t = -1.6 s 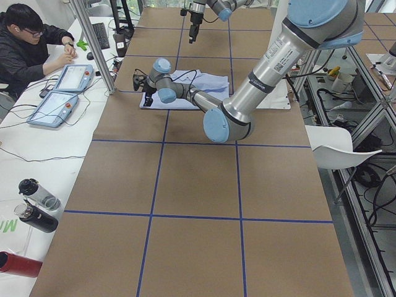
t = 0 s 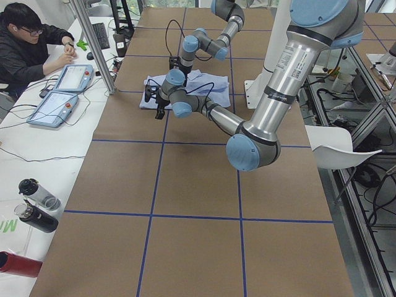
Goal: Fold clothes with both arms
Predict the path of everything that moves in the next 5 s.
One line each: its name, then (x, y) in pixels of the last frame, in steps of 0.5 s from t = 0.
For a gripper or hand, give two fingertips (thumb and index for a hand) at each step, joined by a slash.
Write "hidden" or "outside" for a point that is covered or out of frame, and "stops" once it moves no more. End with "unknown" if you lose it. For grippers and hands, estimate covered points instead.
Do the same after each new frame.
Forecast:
robot's right gripper: (183, 88)/(183, 78) (187, 90)/(186, 80) (190, 88)/(189, 78) (193, 77)/(192, 66) (191, 71)/(189, 62) (197, 78)/(194, 69) (201, 82)/(197, 73) (201, 85)/(197, 75) (200, 85)/(197, 75) (197, 81)/(193, 71) (194, 75)/(192, 65)

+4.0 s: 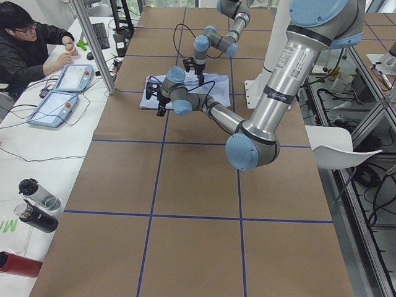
robot's left gripper: (158, 115)/(159, 101) (158, 115)/(159, 101) (158, 114)/(159, 100) (158, 114)/(159, 100) (159, 112)/(159, 98) (175, 106)/(173, 92) (210, 101)/(206, 87) (224, 103)/(218, 91) (230, 107)/(224, 97) (233, 108)/(227, 99) (232, 109)/(227, 102)
robot's right gripper: (200, 85)/(197, 75) (197, 82)/(194, 72) (194, 75)/(191, 65) (199, 64)/(197, 55) (201, 62)/(198, 53) (207, 58)/(205, 50) (211, 54)/(209, 47) (216, 57)/(214, 50) stops

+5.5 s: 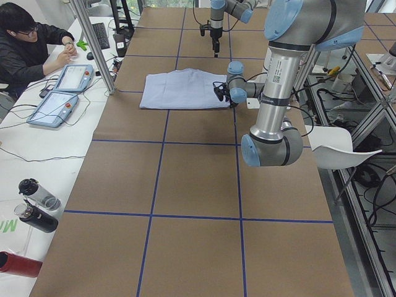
robot's left gripper: (231, 108)/(227, 102) (230, 108)/(226, 102) (229, 107)/(227, 104) (225, 103)/(225, 102) (223, 99)/(223, 99) stops
robot's right gripper: (216, 58)/(215, 51) (216, 58)/(215, 51) (216, 58)/(215, 51) (216, 58)/(215, 51) (219, 63)/(219, 57) (221, 72)/(225, 65) (221, 79)/(227, 73) (223, 81)/(228, 75) stops

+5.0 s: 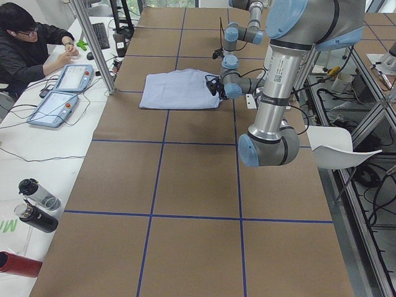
light blue shirt: (184, 90) (183, 90) (183, 90) (183, 90) (183, 90) (182, 90) (182, 90) (186, 90) (190, 90) (195, 90) (207, 90)
robot's left gripper: (220, 99)/(220, 99) (220, 99)/(220, 99) (220, 99)/(220, 99) (220, 99)/(219, 99) (220, 99)/(219, 99) (219, 99)/(219, 99) (219, 99)/(219, 99) (219, 97)/(219, 97) (226, 91)/(226, 90) (240, 81)/(239, 81) (252, 76)/(252, 75)
robot's right gripper: (224, 82)/(229, 76) (223, 82)/(228, 77) (223, 83)/(227, 78) (222, 83)/(227, 78) (222, 84)/(227, 78) (222, 83)/(226, 80) (223, 81)/(223, 81) (223, 77)/(223, 77) (230, 72)/(230, 72) (236, 64)/(237, 64) (244, 54)/(244, 53)

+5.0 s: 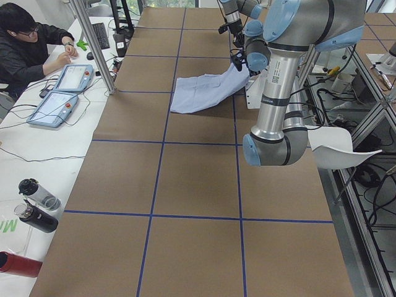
light blue shirt: (207, 90) (209, 91) (211, 92) (207, 93) (202, 94) (197, 94) (195, 93) (192, 93) stops
robot's left gripper: (251, 76)/(251, 76) (255, 72)/(255, 72) (235, 74)/(235, 74) (213, 81)/(213, 81) (195, 89)/(194, 89) (186, 92)/(186, 92) (178, 95)/(178, 95) (172, 100)/(172, 100) (170, 99)/(170, 99) (168, 101)/(165, 90) (167, 101)/(162, 88)
robot's right gripper: (244, 54)/(244, 54) (244, 53)/(244, 53) (234, 61)/(234, 61) (222, 64)/(222, 64) (207, 69)/(207, 69) (195, 68)/(195, 68) (188, 72)/(189, 72) (185, 74)/(186, 74) (183, 75)/(185, 74) (177, 74)/(184, 69) (179, 77)/(183, 72)

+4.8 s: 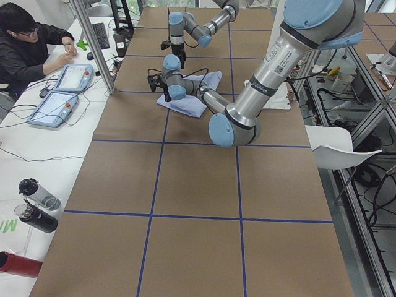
hand on the left: (69, 53)/(73, 55) (69, 53)/(73, 55) (69, 53)/(73, 55) (70, 53)/(74, 55) (70, 53)/(74, 54) (70, 53)/(74, 54) (69, 53)/(74, 56) (69, 54)/(72, 57) (69, 52)/(72, 56) (69, 51)/(72, 53) (53, 40)/(54, 39)
robot's left gripper: (166, 101)/(162, 88) (166, 101)/(162, 88) (165, 101)/(161, 88) (165, 101)/(161, 88) (164, 101)/(161, 88) (164, 101)/(160, 88) (163, 101)/(159, 88) (163, 100)/(159, 87) (163, 100)/(159, 87) (164, 101)/(160, 87) (164, 111)/(164, 96)
robot's right gripper: (177, 75)/(183, 70) (181, 79)/(181, 74) (184, 80)/(181, 76) (187, 83)/(183, 79) (189, 85)/(187, 83) (188, 84)/(188, 84) (184, 79)/(184, 79) (180, 78)/(180, 78) (179, 79)/(178, 76) (176, 70)/(174, 65) (175, 50)/(174, 44)

